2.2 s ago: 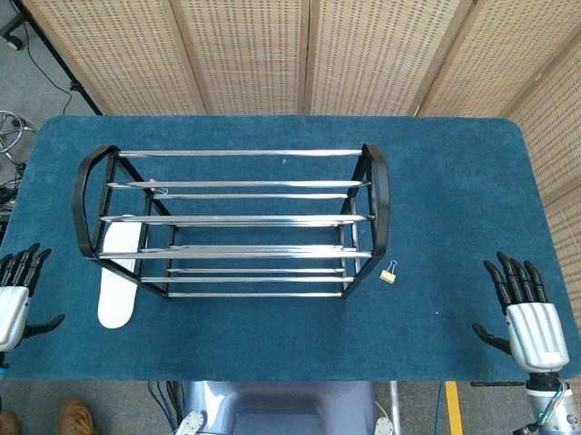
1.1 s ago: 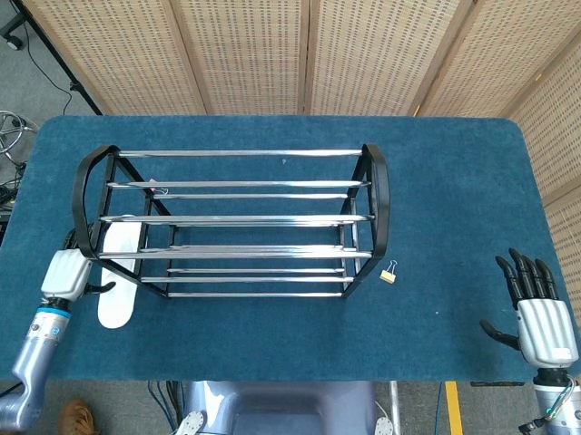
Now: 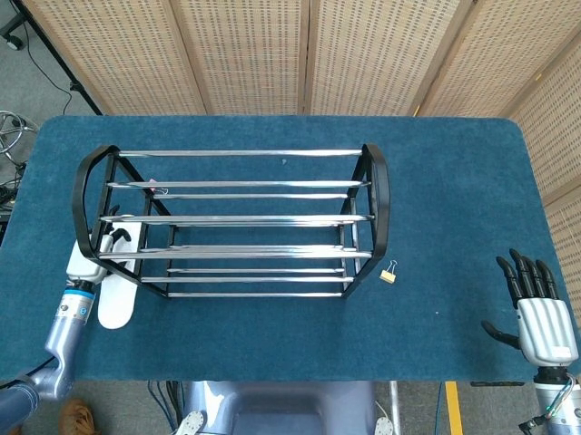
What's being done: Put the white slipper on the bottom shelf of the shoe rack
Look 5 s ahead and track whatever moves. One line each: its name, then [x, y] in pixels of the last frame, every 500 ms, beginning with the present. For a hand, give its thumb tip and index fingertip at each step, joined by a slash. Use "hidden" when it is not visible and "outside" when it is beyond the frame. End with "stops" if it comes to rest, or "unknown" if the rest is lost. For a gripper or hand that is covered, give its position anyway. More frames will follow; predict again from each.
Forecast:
white slipper: [119, 271] [123, 275] [106, 304] [113, 349] [151, 364] [191, 352] [208, 331] [221, 308] [225, 290] [226, 279] [223, 271]
left robot hand: [126, 262]/[129, 239] [122, 260]/[124, 248] [105, 293]/[112, 278] [113, 339]/[123, 324] [151, 355]/[163, 343] [192, 343]/[205, 333] [210, 323]/[221, 312] [221, 297]/[231, 284] [222, 280]/[233, 265] [223, 267]/[233, 248] [221, 260]/[230, 246]

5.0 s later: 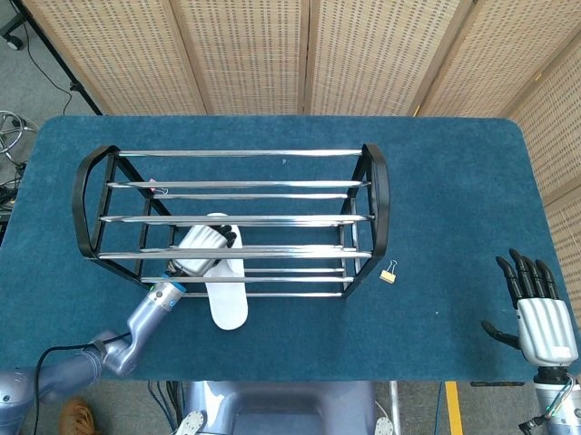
left robot hand: [221, 260]/[230, 246] [222, 260]/[231, 247] [226, 264]/[235, 246] [228, 273]/[241, 246] [233, 283]/[249, 260] [239, 296]/[257, 277] [245, 314]/[266, 296] [230, 343]/[251, 326] [182, 357]/[200, 342] [119, 341]/[128, 320] [79, 293]/[74, 256]

